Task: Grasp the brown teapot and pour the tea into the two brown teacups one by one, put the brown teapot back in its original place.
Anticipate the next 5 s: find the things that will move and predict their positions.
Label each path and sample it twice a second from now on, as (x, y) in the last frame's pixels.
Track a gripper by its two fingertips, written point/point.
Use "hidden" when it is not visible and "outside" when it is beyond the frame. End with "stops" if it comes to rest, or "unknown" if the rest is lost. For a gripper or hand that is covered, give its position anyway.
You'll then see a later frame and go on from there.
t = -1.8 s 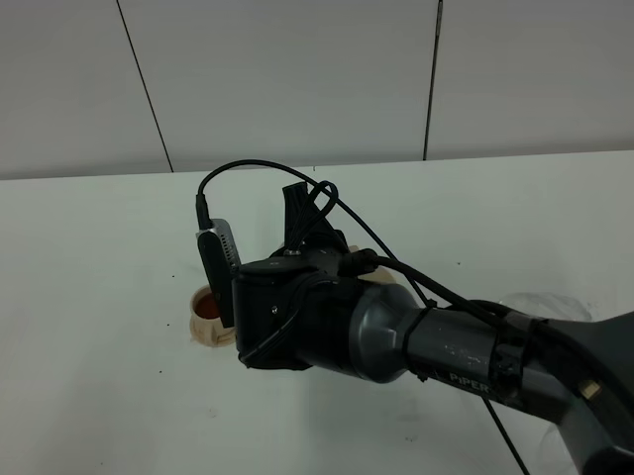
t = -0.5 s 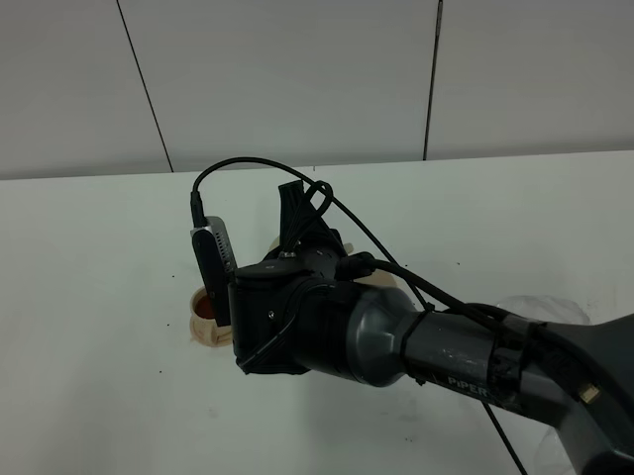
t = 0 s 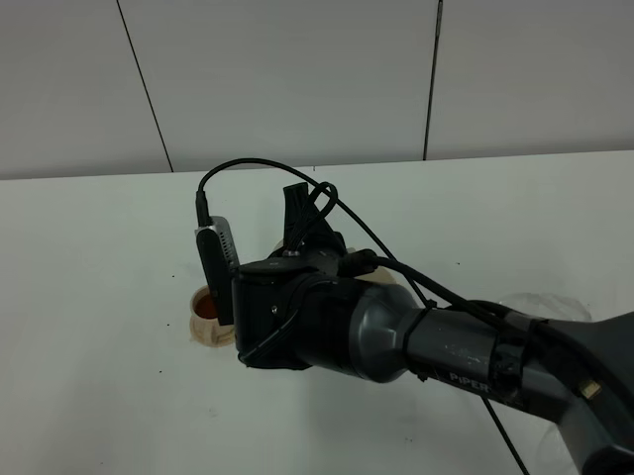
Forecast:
black robot gripper: (343, 260)/(340, 252) (345, 257)/(342, 249) (347, 254)/(344, 246) (346, 254)/(343, 246) (343, 254)/(339, 246) (343, 254)/(339, 246) (340, 256)/(337, 248) (340, 256)/(336, 248) (338, 254)/(334, 247) (336, 253)/(331, 246) (334, 252)/(329, 245)

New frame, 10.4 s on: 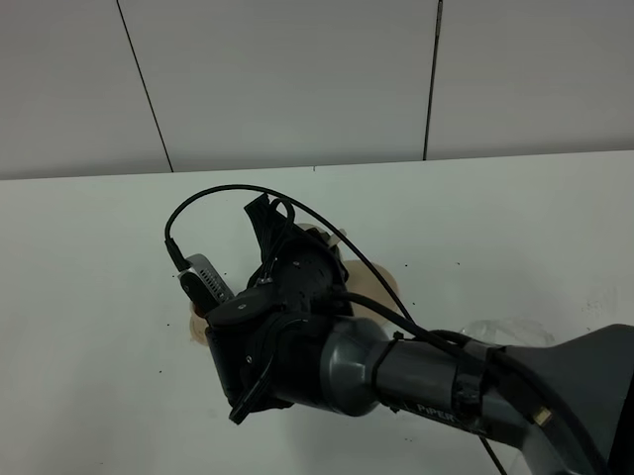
brown teapot: (303, 264) (303, 264) (302, 262) (302, 262) (301, 261) (299, 260) (297, 260) (295, 266) (285, 272) (269, 271) (254, 272)
black robot gripper: (333, 245)/(327, 239) (333, 245)/(327, 239) (333, 243)/(327, 237) (333, 243)/(327, 237) (331, 243)/(326, 236) (329, 241)/(324, 235) (330, 243)/(326, 236) (335, 254)/(333, 246) (329, 263)/(328, 254) (315, 261)/(314, 251) (298, 264)/(298, 252)

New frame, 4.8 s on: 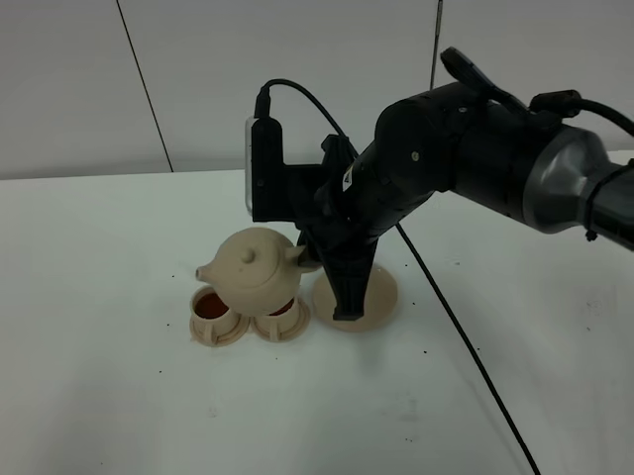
brown teapot: (257, 270) (250, 275) (294, 245) (327, 243) (347, 255) (353, 267) (358, 274) (357, 276) (355, 277) stops
black robot gripper: (301, 262)/(300, 250) (295, 266)/(294, 255) (336, 238)/(336, 228) (365, 238)/(367, 228) (383, 249)/(385, 240) (389, 261)/(391, 251) (394, 266)/(396, 256) (392, 268)/(394, 258) (389, 270)/(391, 260) stops

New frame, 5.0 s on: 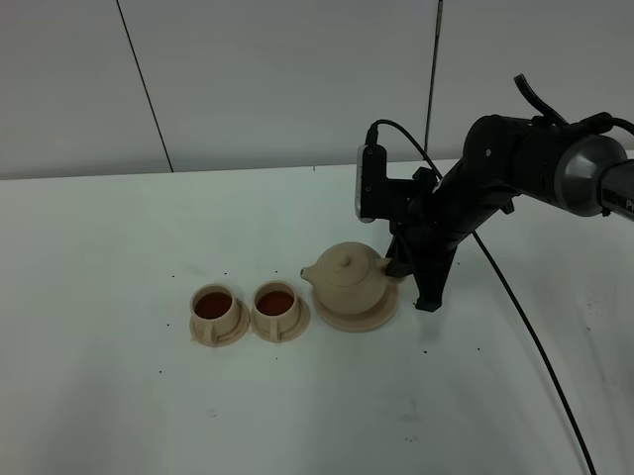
black robot gripper: (386, 271)/(388, 261) (385, 270)/(387, 260) (385, 271)/(387, 262) (385, 273)/(387, 263) (385, 274)/(387, 264) (388, 280)/(389, 269) (388, 283)/(390, 272) (387, 284)/(388, 267) (387, 282)/(388, 261) (391, 272)/(392, 249) (392, 250)/(396, 228)

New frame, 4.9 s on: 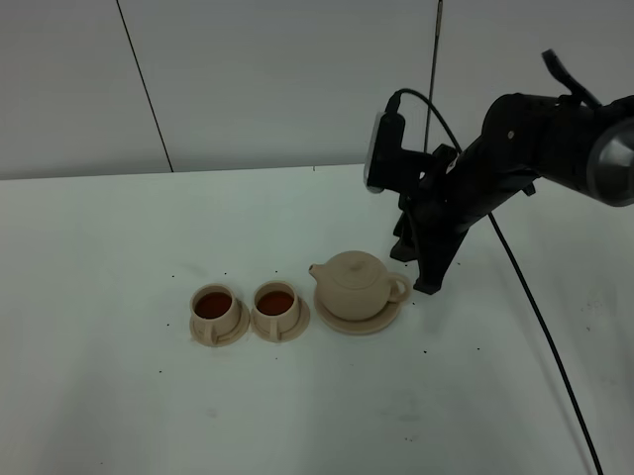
black robot gripper: (392, 255)/(395, 233) (390, 222)/(398, 204) (388, 189)/(400, 175) (400, 123)/(415, 115) (463, 117)/(481, 113) (547, 169)/(562, 162) outside outside outside outside outside

